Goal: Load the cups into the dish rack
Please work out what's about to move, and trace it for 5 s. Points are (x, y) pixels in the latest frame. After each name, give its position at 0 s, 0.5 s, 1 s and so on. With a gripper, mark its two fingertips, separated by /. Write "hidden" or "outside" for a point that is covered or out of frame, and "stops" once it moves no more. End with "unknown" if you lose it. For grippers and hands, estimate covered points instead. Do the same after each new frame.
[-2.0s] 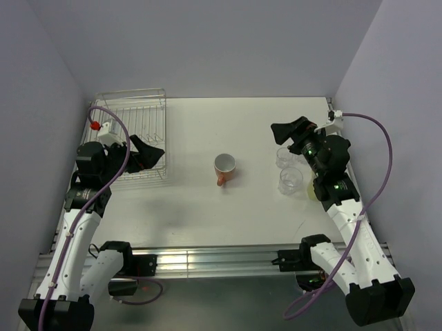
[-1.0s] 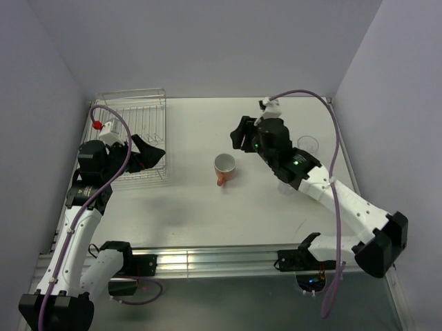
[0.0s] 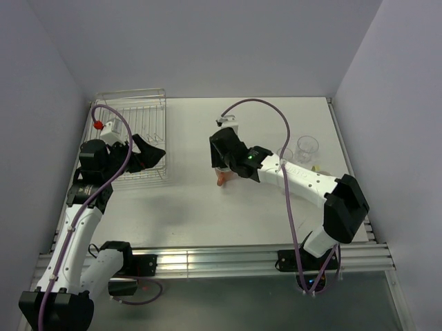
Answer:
pink ceramic mug: (224, 169) (224, 169) (224, 169) (224, 169) (223, 169) (221, 160) (210, 146) (203, 141) (202, 140) (203, 136) (200, 139)
robot's left gripper: (145, 155)/(163, 151) (145, 155)/(163, 151) (144, 155)/(163, 150) (144, 155)/(163, 150) (144, 155)/(163, 150) (146, 156)/(164, 150) (157, 145)/(172, 141) (174, 138)/(186, 134) (185, 136)/(191, 132) (195, 144)/(197, 140) (195, 146)/(197, 142)
robot's right gripper: (214, 157)/(225, 156) (214, 163)/(224, 161) (213, 167)/(223, 165) (213, 167)/(222, 165) (216, 167)/(217, 167) (214, 164)/(214, 164) (217, 129)/(217, 129) (209, 136)/(209, 136) (211, 136)/(211, 136) (215, 131)/(215, 131) (212, 135)/(212, 135)

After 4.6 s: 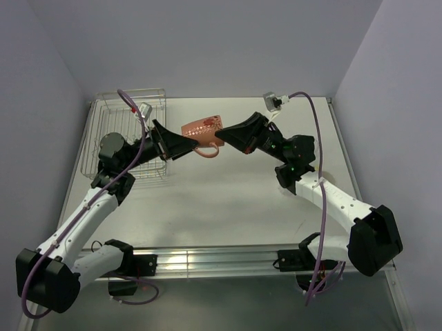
pink ceramic mug: (203, 135) (198, 141) (198, 143) (198, 143) (198, 141) (182, 119) (142, 78) (118, 100) (114, 107) (112, 112) (112, 112)
robot's left gripper: (196, 146)/(198, 142) (195, 145)/(197, 141) (195, 143)/(196, 139) (194, 143)/(195, 140) (194, 143)/(196, 140) (178, 122)/(183, 117) (129, 83)/(142, 72) (106, 101)/(122, 92) (99, 108)/(114, 101) (98, 114)/(113, 106) (101, 114)/(115, 106)
robot's right gripper: (215, 131)/(215, 131) (211, 136)/(211, 136) (210, 141)/(210, 141) (209, 141)/(209, 141) (207, 142)/(209, 135) (218, 131)/(227, 127) (219, 118)/(232, 118) (211, 126)/(225, 126) (206, 131)/(219, 131) stops

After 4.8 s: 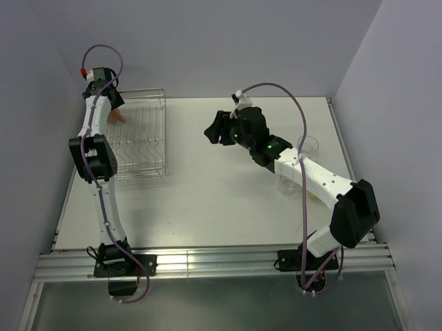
large clear glass: (290, 181) (290, 181) (290, 181) (290, 181) (290, 181) (290, 181) (290, 181) (290, 181) (290, 181) (287, 181) (262, 174)
robot's left gripper: (101, 114)/(115, 107) (100, 114)/(116, 106) (101, 115)/(118, 106) (99, 115)/(118, 104) (96, 107)/(116, 93) (152, 106)/(177, 98) (171, 136)/(195, 134) (170, 141)/(194, 139) (170, 142)/(194, 140) (170, 142)/(194, 140) (172, 136)/(196, 134)
robot's right gripper: (206, 131)/(218, 131) (205, 133)/(217, 132) (205, 133)/(216, 133) (205, 133)/(216, 132) (216, 132)/(229, 133) (265, 135)/(278, 139) (274, 165)/(287, 170) (275, 173)/(285, 177) (277, 175)/(284, 178) (280, 175)/(280, 175) (257, 167)/(257, 167)

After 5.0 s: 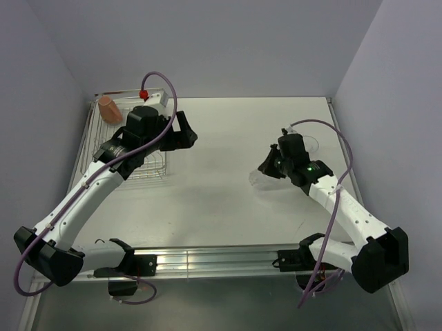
large clear glass: (264, 177) (223, 141) (204, 121) (201, 119) (200, 122) (201, 123) (201, 124) (184, 106) (141, 88) (130, 103) (129, 105)
robot's left gripper: (172, 138)/(196, 135) (174, 117)/(189, 111) (190, 122)/(198, 119) (196, 124)/(203, 122) (196, 122)/(203, 119) (195, 125)/(202, 123) (195, 127)/(201, 124) (186, 115)/(194, 111) (126, 88)/(142, 78) (122, 111)/(138, 103) (121, 111)/(137, 103)
robot's right gripper: (261, 168)/(261, 168) (221, 126)/(221, 126) (211, 111)/(211, 111) (209, 110)/(209, 110) (209, 114)/(209, 114) (210, 115)/(210, 115) (211, 116)/(211, 116) (219, 106)/(225, 113) (229, 114)/(239, 121) (228, 122)/(239, 128) (227, 127)/(238, 132)

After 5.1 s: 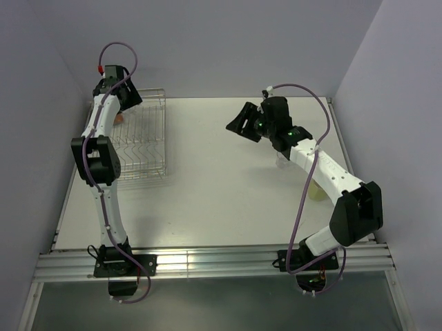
robot's left gripper: (122, 112)/(137, 104) (122, 113)/(138, 105) (122, 113)/(137, 105) (121, 112)/(139, 103) (125, 111)/(143, 102) (120, 100)/(139, 88) (171, 115)/(192, 107) (172, 123)/(193, 116) stops
robot's right gripper: (227, 127)/(237, 132) (227, 129)/(238, 134) (227, 131)/(238, 136) (227, 132)/(238, 136) (227, 132)/(239, 136) (236, 132)/(248, 136) (270, 142)/(281, 147) (274, 154)/(284, 158) stops

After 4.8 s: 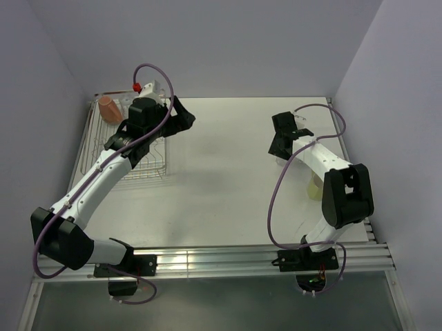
small clear glass: (285, 157) (285, 157) (285, 157) (284, 157) (281, 157) (256, 149) (219, 136) (213, 139) (208, 142) (205, 141) (152, 133)
robot's left gripper: (173, 124)/(193, 117) (173, 125)/(194, 118) (174, 126)/(194, 119) (174, 126)/(194, 119) (175, 127)/(196, 120) (180, 137)/(199, 130) (198, 144)/(209, 140) (206, 144)/(211, 142) (206, 144)/(209, 142) (201, 143)/(206, 142) (138, 126)/(149, 120)
robot's right gripper: (275, 154)/(284, 157) (274, 153)/(283, 157) (274, 149)/(283, 153) (274, 151)/(282, 155) (277, 154)/(277, 154) (248, 144)/(248, 144) (220, 133)/(220, 133) (215, 133)/(215, 133) (214, 135)/(214, 135) (211, 134)/(213, 137) (218, 134)/(223, 136)

